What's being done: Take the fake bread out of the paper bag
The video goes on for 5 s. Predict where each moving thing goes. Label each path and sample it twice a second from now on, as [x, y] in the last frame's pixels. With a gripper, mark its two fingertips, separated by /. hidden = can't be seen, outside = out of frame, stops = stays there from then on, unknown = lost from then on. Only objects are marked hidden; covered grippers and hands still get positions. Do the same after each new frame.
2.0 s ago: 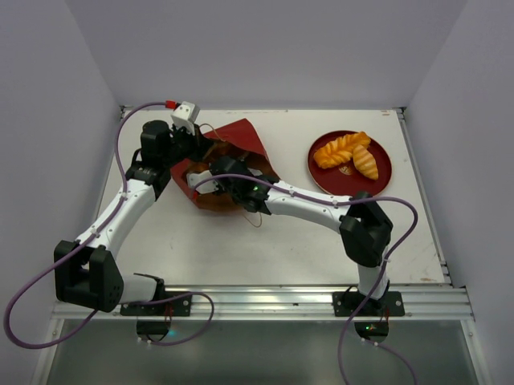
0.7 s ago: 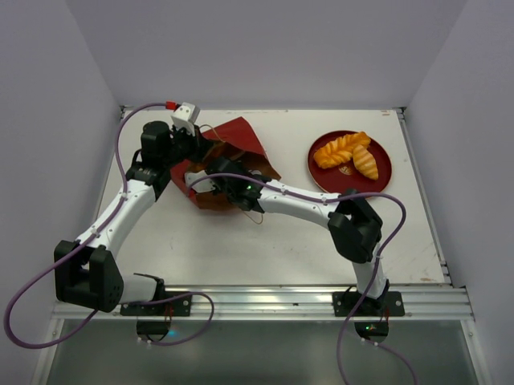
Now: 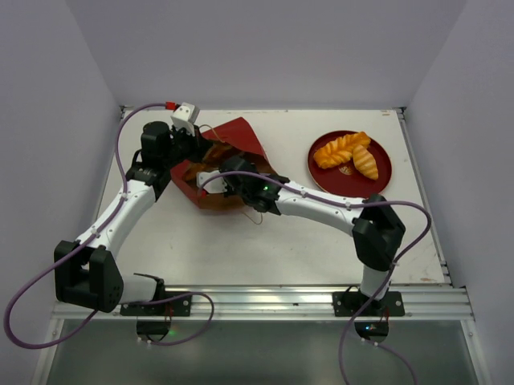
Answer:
braided bread: [211, 161] [218, 168] [236, 181] [238, 190] [238, 192] [236, 189] [258, 168] [287, 162] [314, 165] [339, 168] [339, 172]
robot's right gripper: [243, 172]/[243, 166] [262, 180]/[262, 174] [281, 196]/[282, 190] [284, 204]/[284, 197] [287, 205]/[288, 199] [287, 206]/[288, 199] [311, 196]/[313, 189] [346, 179]/[351, 174] [364, 191]/[369, 186] [360, 202]/[365, 198] [359, 205]/[364, 201]

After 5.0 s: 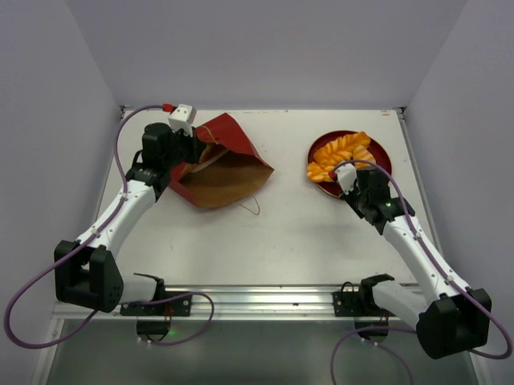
robot's right gripper: [359, 205]/[364, 201] [355, 208]/[361, 203] [356, 202]/[362, 197] [348, 195]/[353, 189] [297, 210]/[298, 202] [250, 189]/[250, 181] [233, 179]/[233, 170] [233, 180]/[232, 170] [231, 181]/[229, 171] stops

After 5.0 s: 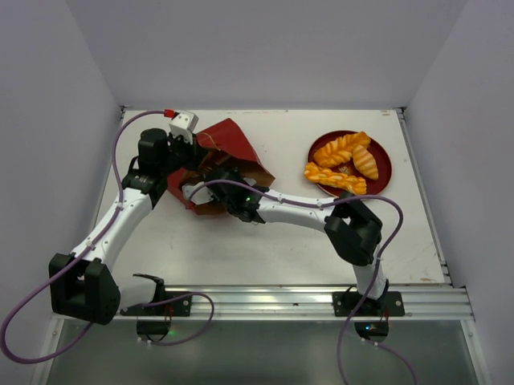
robot's right gripper: [229, 179]/[227, 168] [231, 181]/[229, 169] [232, 183]/[230, 171] [230, 176]/[229, 167] [234, 175]/[233, 167] [244, 179]/[243, 172] [252, 179]/[252, 174] [247, 183]/[246, 175] [245, 181]/[244, 171] [245, 179]/[243, 168] [241, 178]/[239, 166]

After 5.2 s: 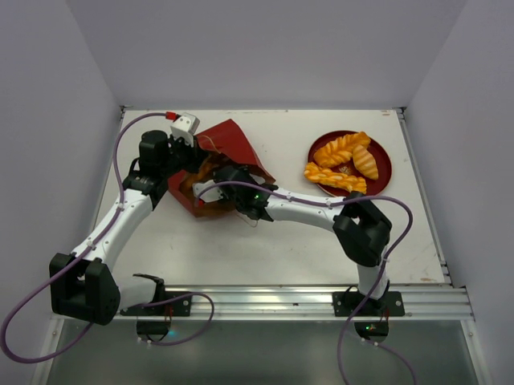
scored baguette: [200, 172] [200, 172] [200, 171] [200, 169] [201, 170] [206, 174] [214, 176] [222, 180] [230, 192] [242, 202] [278, 167]
robot's right gripper: [239, 178]/[238, 166] [237, 179]/[235, 166] [235, 181]/[233, 168] [231, 173]/[231, 171] [232, 173]/[232, 171] [243, 178]/[242, 175] [257, 178]/[257, 175] [271, 185]/[271, 181] [283, 194]/[284, 190] [307, 206]/[308, 201] [341, 187]/[343, 182]

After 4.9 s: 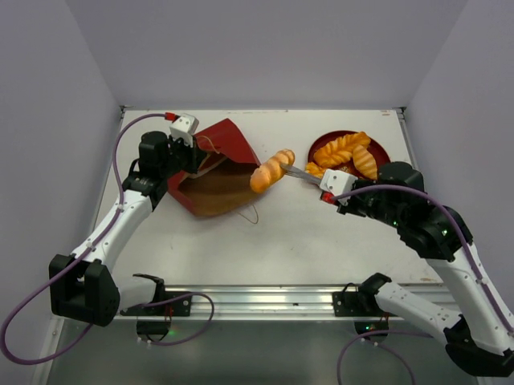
scored baguette: [272, 170] [324, 141] [339, 142] stops
robot's right gripper: [338, 190]/[339, 185] [361, 168]/[363, 165] [365, 160]/[367, 157] [364, 168]/[366, 164] [362, 170]/[366, 163] [359, 174]/[364, 165] [359, 178]/[365, 167] [359, 176]/[365, 165] [358, 179]/[364, 169] [333, 182]/[337, 172] [283, 211]/[283, 201]

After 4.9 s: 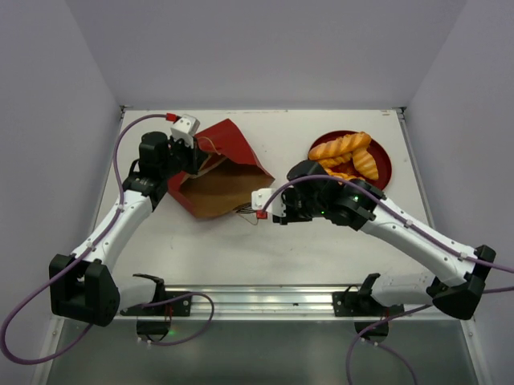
oval white-rimmed orange bread: [206, 163] [205, 164] hidden hidden hidden hidden hidden [214, 176] [226, 189] [231, 194] [236, 199]
robot's right gripper: [286, 211]/[286, 202] [248, 187]/[247, 178] [241, 185]/[240, 176] [238, 183]/[236, 174] [237, 184]/[236, 173] [234, 179]/[234, 174] [240, 180]/[240, 175] [256, 187]/[256, 182] [270, 200]/[270, 194] [278, 214]/[277, 207] [297, 210]/[297, 203]

